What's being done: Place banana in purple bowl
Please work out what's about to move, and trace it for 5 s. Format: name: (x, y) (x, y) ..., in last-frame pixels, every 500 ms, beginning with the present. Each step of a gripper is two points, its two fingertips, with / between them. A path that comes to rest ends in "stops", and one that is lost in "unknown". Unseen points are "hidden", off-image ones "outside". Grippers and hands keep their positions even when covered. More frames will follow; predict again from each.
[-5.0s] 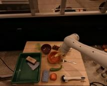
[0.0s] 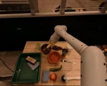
yellow banana: (49, 46) (49, 46) (49, 46) (49, 46) (48, 46) (48, 46) (46, 47) (45, 47) (45, 48) (45, 50) (45, 50)
robot's right gripper: (51, 45)/(50, 45) (51, 45)/(50, 44) (51, 45)/(50, 44) (51, 45)/(50, 44) (50, 46)/(49, 45) (49, 46)/(48, 46) (47, 47)/(46, 46) (49, 49)/(42, 44) (50, 49)/(41, 43) (50, 49)/(41, 43) (50, 48)/(42, 42)

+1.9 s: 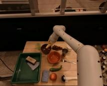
yellow banana: (49, 46) (48, 46) (46, 47) (45, 47) (45, 48) (45, 49) stops
robot's right gripper: (50, 46)/(49, 45) (49, 46)/(48, 45) (48, 47)/(47, 46) (48, 49)/(43, 45) (50, 49)/(41, 43) (50, 49)/(41, 43) (50, 48)/(42, 43) (51, 48)/(42, 42) (52, 47)/(43, 41) stops

